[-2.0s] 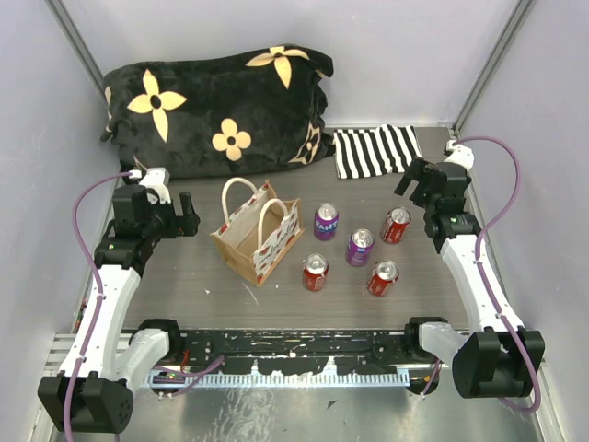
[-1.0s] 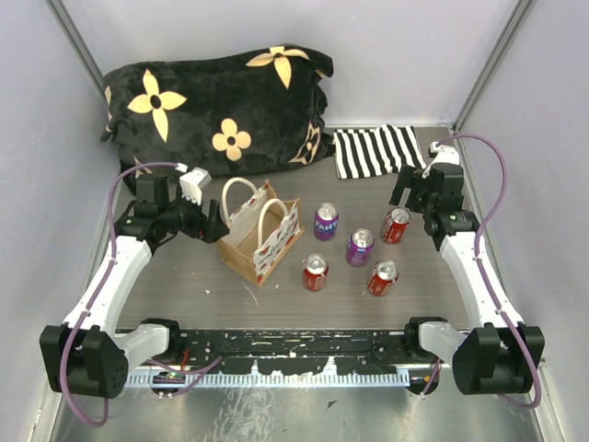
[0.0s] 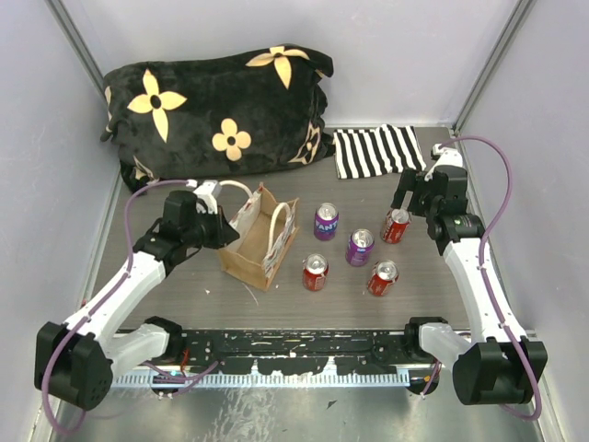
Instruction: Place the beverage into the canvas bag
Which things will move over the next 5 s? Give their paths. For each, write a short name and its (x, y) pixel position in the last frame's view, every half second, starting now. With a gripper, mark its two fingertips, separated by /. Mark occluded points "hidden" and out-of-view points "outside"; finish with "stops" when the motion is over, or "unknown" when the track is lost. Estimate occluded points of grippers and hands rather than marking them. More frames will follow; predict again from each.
robot's left gripper: (236, 234)/(236, 234) (233, 240)/(233, 240) (233, 235)/(233, 235) (239, 242)/(241, 240) (224, 246)/(240, 234) (222, 187)/(243, 186) (226, 176)/(255, 182) (212, 187)/(240, 194) (209, 201)/(237, 209) (212, 208)/(238, 216) (214, 198)/(240, 206)
robot's right gripper: (396, 194)/(429, 200) (397, 197)/(429, 203) (397, 202)/(429, 207) (395, 203)/(426, 208) (396, 207)/(428, 211) (390, 191)/(419, 195) (339, 188)/(367, 186) (317, 199)/(348, 195) (309, 207)/(341, 201) (300, 216)/(333, 211) (301, 249)/(335, 244)

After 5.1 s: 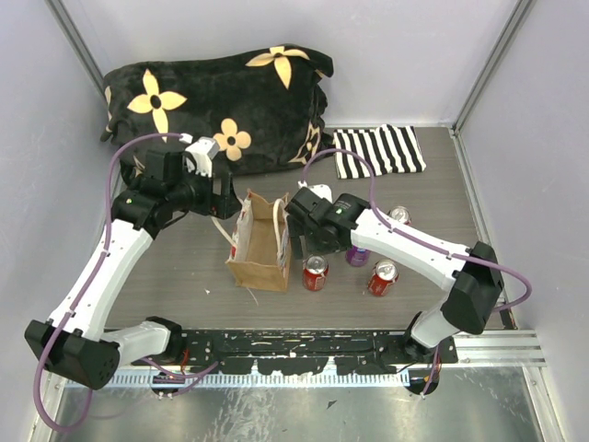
red cola can: (315, 273) (315, 273) (316, 273) (307, 245) (307, 189) (287, 155) (259, 168) (261, 185) (262, 203) (264, 210) (267, 216)
robot's left gripper: (214, 197)/(241, 205) (214, 198)/(241, 205) (214, 198)/(241, 205) (214, 199)/(241, 206) (212, 195)/(239, 202) (208, 196)/(236, 200) (198, 205)/(226, 206) (197, 206)/(224, 207) (198, 208)/(225, 208) (199, 211)/(226, 211) (201, 215)/(227, 214)
robot's right gripper: (302, 254)/(335, 249) (303, 267)/(335, 262) (305, 271)/(329, 268) (297, 247)/(323, 244) (302, 184)/(331, 181) (273, 155)/(300, 149) (239, 177)/(265, 168) (246, 204)/(270, 193) (249, 208)/(273, 197) (252, 216)/(274, 205) (257, 221)/(278, 211)

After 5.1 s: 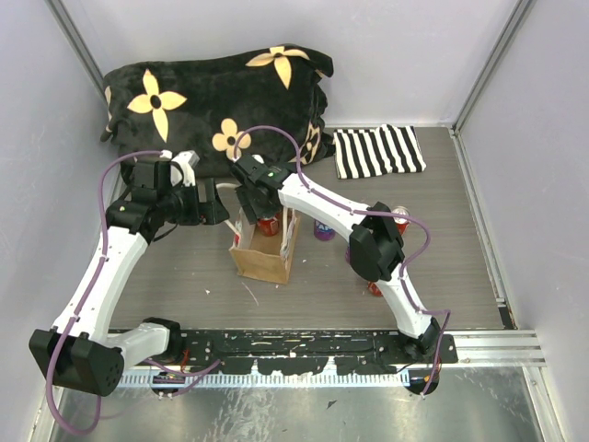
purple Fanta can: (326, 222) (326, 222) (326, 222) (326, 222) (326, 222) (326, 222) (320, 203) (308, 170) (272, 166) (263, 196) (268, 214)
robot's left gripper: (201, 214)/(228, 214) (205, 218)/(231, 217) (209, 218)/(233, 220) (207, 216)/(231, 231) (228, 227)/(243, 256) (235, 229)/(248, 260) (234, 229)/(247, 260) stops
robot's right gripper: (257, 220)/(278, 211) (251, 217)/(280, 204) (245, 190)/(276, 179) (299, 155)/(332, 153) (314, 200)/(343, 197) (317, 219)/(340, 217) (315, 216)/(338, 214) (298, 154)/(323, 154) (269, 156)/(294, 153) (248, 191)/(273, 184) (257, 210)/(282, 203)

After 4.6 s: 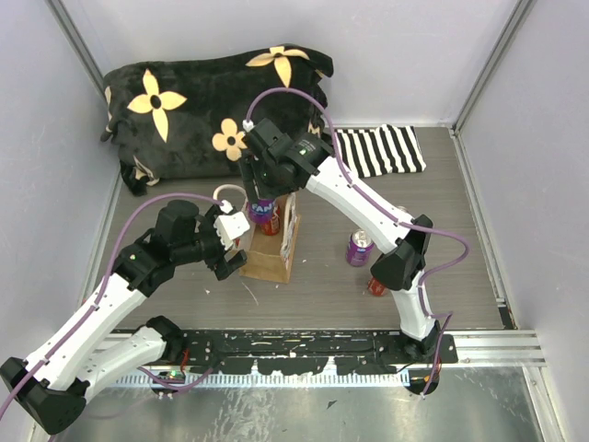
purple Fanta can: (263, 203) (270, 217) (278, 226) (281, 228) stops
robot's right gripper: (251, 201)/(276, 194) (259, 214)/(283, 206) (267, 225)/(291, 218) (268, 221)/(291, 213) (273, 228)/(296, 220) (274, 227)/(296, 220) (272, 224)/(302, 214) (255, 193)/(288, 184) (332, 150)/(364, 151) (391, 207)/(422, 213) (384, 218)/(412, 225)

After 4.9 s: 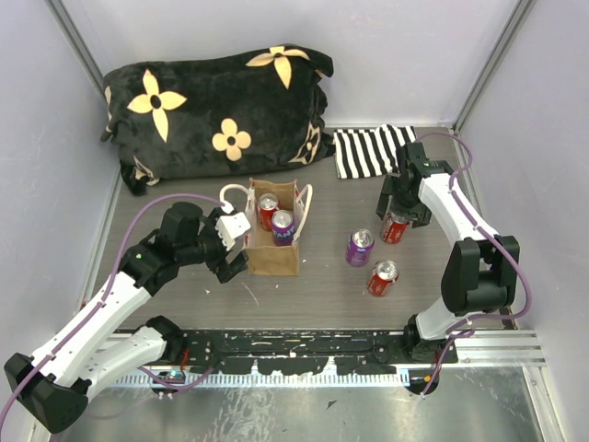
red cola can: (395, 226) (393, 212) (388, 194) (307, 166) (266, 195) (259, 214) (260, 222) (260, 229) (261, 234) stops
robot's left gripper: (231, 237)/(247, 265) (231, 237)/(247, 265) (231, 237)/(247, 266) (229, 236)/(245, 264) (223, 240)/(241, 266) (221, 239)/(240, 265) (221, 241)/(239, 266) stops
robot's right gripper: (384, 219)/(413, 226) (387, 219)/(410, 225) (378, 187)/(402, 193) (297, 151)/(322, 151) (253, 193)/(278, 187) (249, 213)/(273, 205) (249, 221)/(272, 213) (249, 228)/(270, 217) (250, 233)/(271, 222) (250, 233)/(270, 222) (240, 220)/(269, 205)

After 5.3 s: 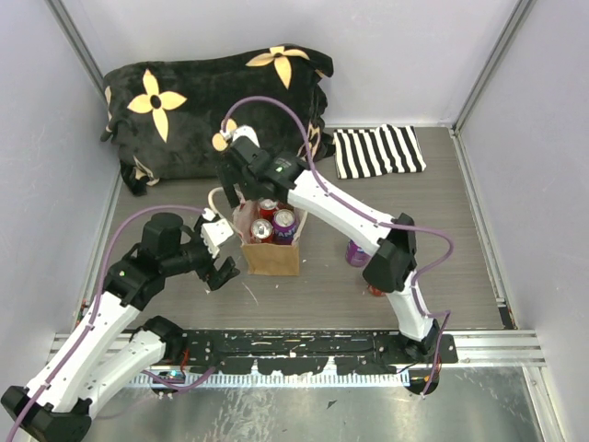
purple Fanta can: (360, 248) (360, 248) (360, 248) (360, 248) (360, 248) (360, 248) (360, 248) (360, 248) (360, 248) (360, 248) (343, 171)
robot's left gripper: (224, 243)/(240, 270) (225, 244)/(240, 271) (224, 246)/(239, 273) (221, 248)/(237, 275) (221, 248)/(237, 276) (227, 246)/(240, 276) (240, 241)/(250, 274) stops
robot's right gripper: (237, 196)/(269, 182) (261, 220)/(269, 217) (253, 234)/(261, 231) (250, 224)/(258, 221) (244, 212)/(257, 208) (249, 183)/(265, 179) (306, 173)/(337, 171) (339, 234)/(370, 231) (346, 234)/(378, 234) (351, 246)/(374, 246) (335, 174)/(361, 176)

